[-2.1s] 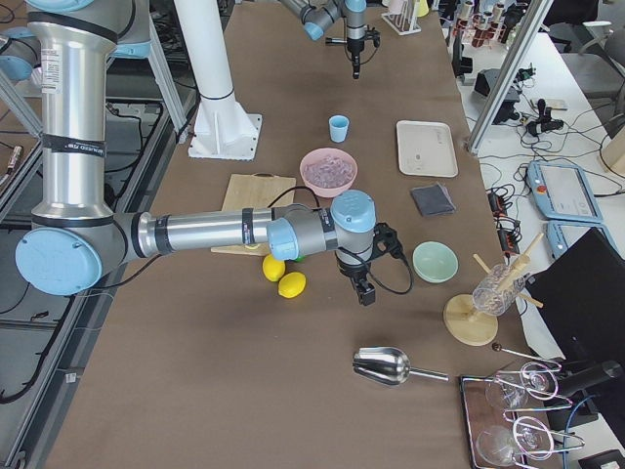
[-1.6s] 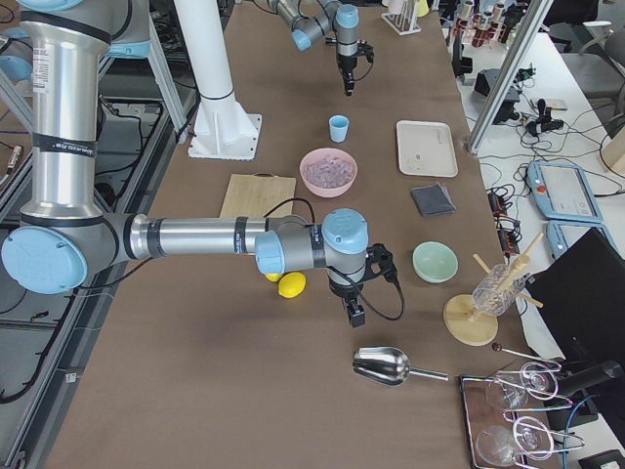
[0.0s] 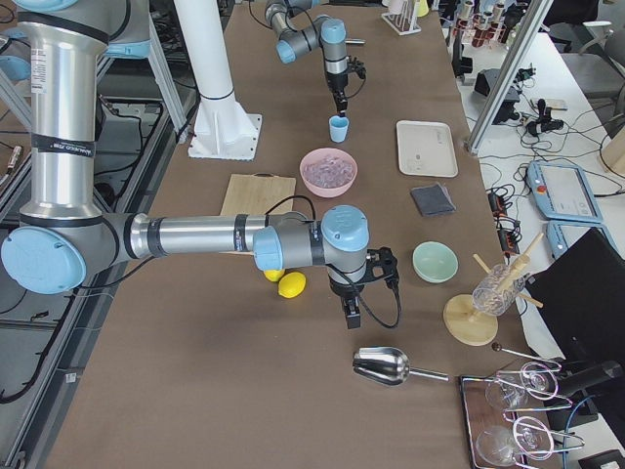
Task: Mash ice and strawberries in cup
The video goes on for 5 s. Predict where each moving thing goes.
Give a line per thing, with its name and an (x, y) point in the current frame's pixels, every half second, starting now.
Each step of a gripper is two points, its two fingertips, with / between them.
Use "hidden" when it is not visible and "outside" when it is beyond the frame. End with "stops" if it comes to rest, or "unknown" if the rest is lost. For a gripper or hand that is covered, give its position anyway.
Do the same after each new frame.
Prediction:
robot's left gripper: (338, 115)/(340, 119) (334, 114)/(337, 121) (335, 97)/(339, 108) (349, 65)/(350, 78) (355, 39)/(353, 50) (353, 28)/(352, 37) (349, 28)/(351, 37) (345, 30)/(348, 38) (347, 35)/(349, 43) (345, 37)/(347, 45) (343, 44)/(343, 51)

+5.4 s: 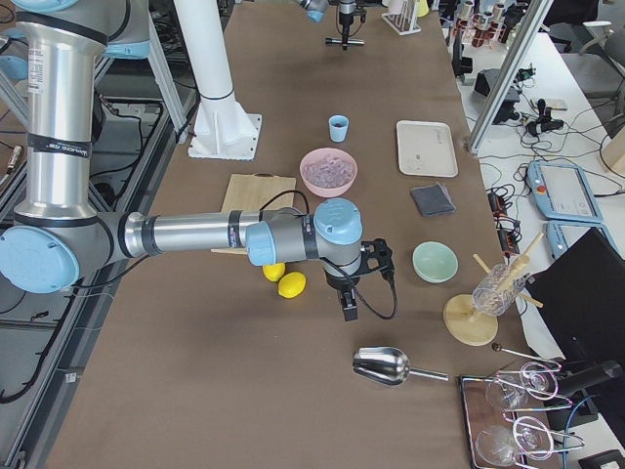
steel muddler with black tip: (345, 41) (346, 41) (346, 40) (356, 32) (370, 22) (376, 24) (371, 39) (362, 55) (353, 71) (354, 81) (357, 89)
robot's left gripper: (342, 47)/(341, 53) (343, 45)/(340, 52) (344, 47)/(344, 49) (354, 42)/(354, 45) (370, 32)/(369, 34) (379, 25)/(378, 27) (371, 47)/(369, 47) (356, 65)/(352, 66) (354, 75)/(350, 76) (359, 83)/(355, 85) (360, 92)/(356, 94)
robot's right gripper: (341, 281)/(349, 314) (342, 279)/(350, 312) (341, 279)/(349, 312) (340, 277)/(349, 309) (340, 271)/(349, 303) (340, 270)/(349, 302) (341, 268)/(351, 300) (341, 270)/(350, 302) stops

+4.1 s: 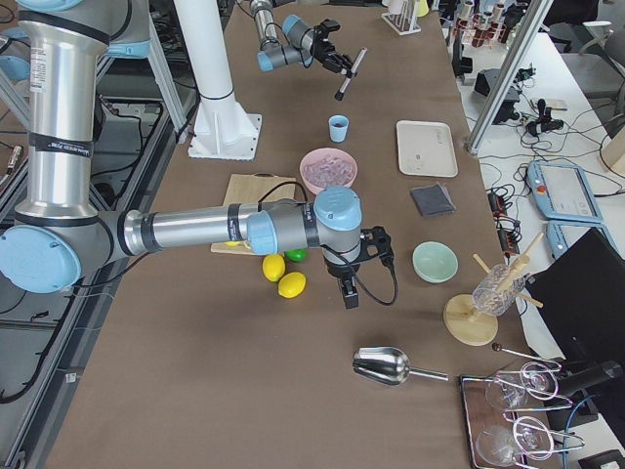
steel muddler with black tip: (352, 74) (355, 83) (356, 90) (349, 95) (348, 99) (348, 99) (347, 101) (347, 97) (348, 85) (354, 72) (354, 60)
robot's left gripper: (355, 77)/(351, 79) (360, 84)/(356, 86) (359, 94)/(355, 96) (353, 97)/(349, 99) (351, 104)/(347, 107) (352, 98)/(348, 100) (353, 97)/(348, 99) (350, 104)/(345, 106) (355, 89)/(351, 90) (360, 75)/(357, 74) (348, 77)/(348, 77)

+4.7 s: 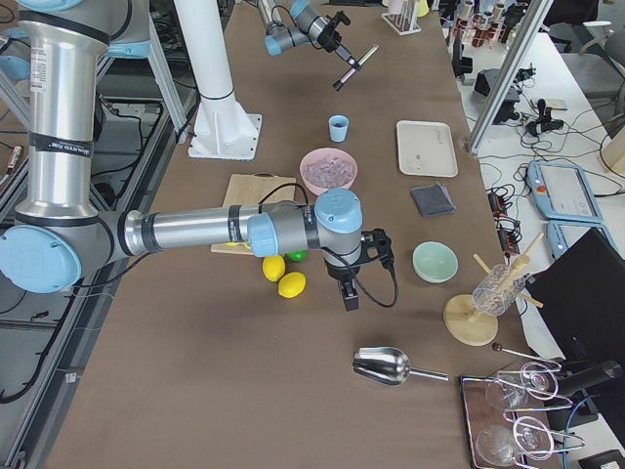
steel muddler with black tip: (355, 67) (353, 56) (350, 45) (347, 34) (343, 34) (339, 36) (337, 37) stops
robot's left gripper: (358, 73)/(357, 72) (344, 77)/(344, 77) (347, 54)/(348, 55) (346, 41)/(346, 43) (341, 35)/(341, 37) (338, 41)/(338, 42) (334, 41)/(334, 44) (335, 36)/(333, 42) (336, 31)/(335, 36) (342, 10)/(340, 15) outside/(338, 2)

